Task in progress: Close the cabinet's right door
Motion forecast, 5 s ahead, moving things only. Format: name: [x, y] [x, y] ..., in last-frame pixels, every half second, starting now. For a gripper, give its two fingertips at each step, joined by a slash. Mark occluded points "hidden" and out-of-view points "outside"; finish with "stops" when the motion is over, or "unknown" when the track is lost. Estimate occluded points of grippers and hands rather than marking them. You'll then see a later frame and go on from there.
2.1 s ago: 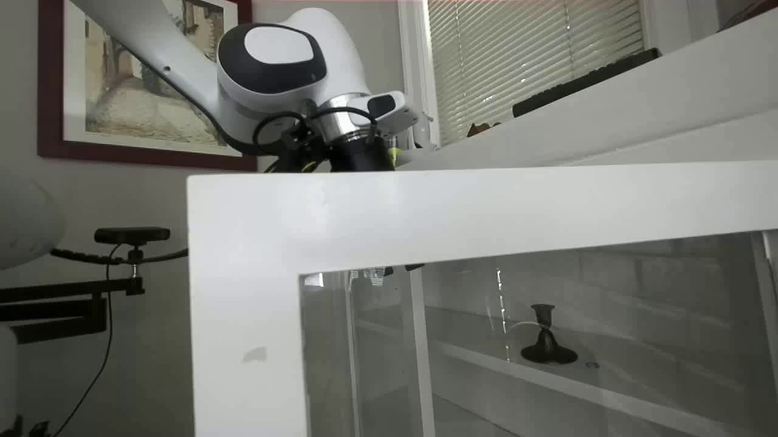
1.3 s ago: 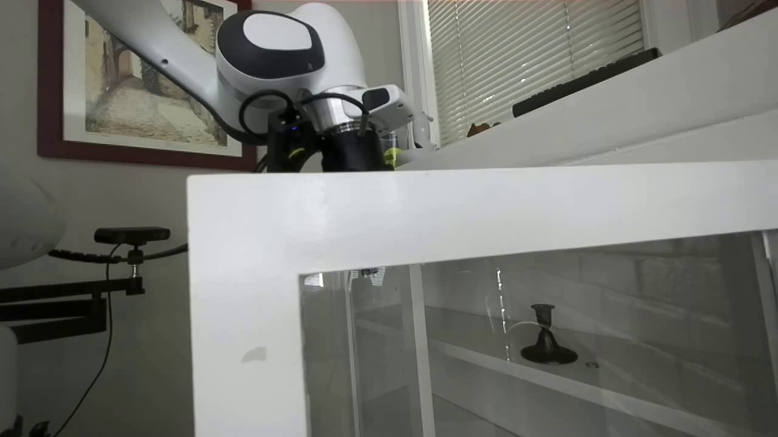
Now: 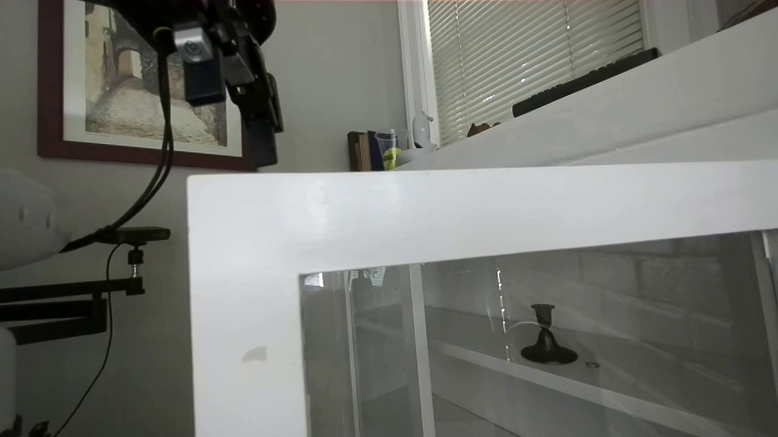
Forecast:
white glass-paned cabinet door: [484, 303] [484, 303] [484, 303] [484, 303] [484, 303] [492, 304] [511, 307] [531, 310] [549, 312] [561, 314] [570, 315]
gripper: [208, 99]/[265, 162] [253, 124]/[289, 174] [270, 109]/[295, 164] [287, 121]/[304, 165] [346, 156]/[341, 169] [385, 200]/[364, 187] [410, 210]/[378, 194] [424, 207]/[385, 193] [435, 204]/[391, 189] [438, 215]/[393, 195] [428, 198]/[383, 185]

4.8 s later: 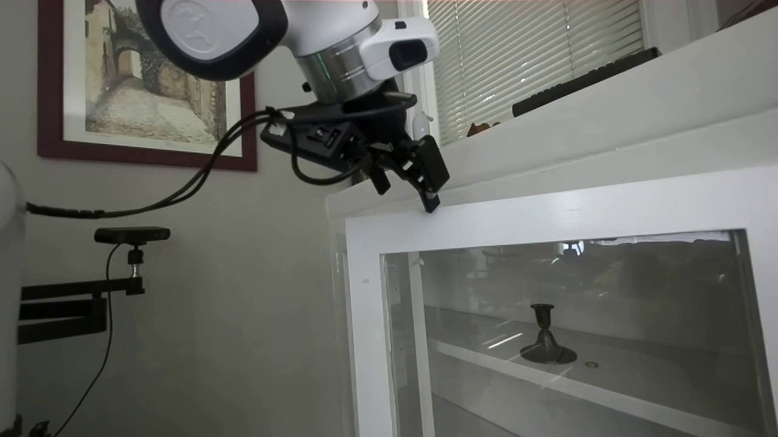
white glass-paned cabinet door: [568, 314] [573, 316] [574, 316] [574, 316] [574, 316] [574, 316] [574, 316] [576, 316] [581, 316] [588, 316] [595, 316]
gripper: [432, 210]/[387, 194] [394, 204]/[351, 189] [330, 220]/[298, 205] [361, 211]/[320, 213] [415, 212]/[361, 220] [420, 215]/[366, 223] [433, 228]/[379, 238] [449, 235]/[395, 245] [453, 224]/[402, 235] [464, 220]/[413, 228] [478, 223]/[428, 227]

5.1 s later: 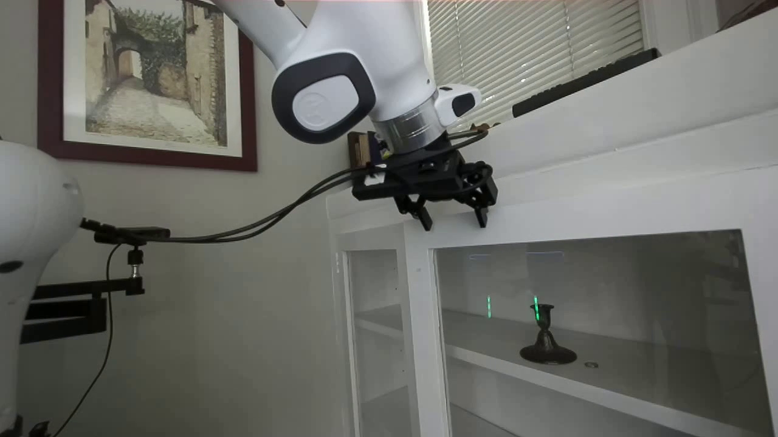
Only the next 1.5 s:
gripper: [481, 224]/[431, 227] [495, 232]/[445, 234] [491, 241]/[442, 243] [455, 260]/[408, 257]

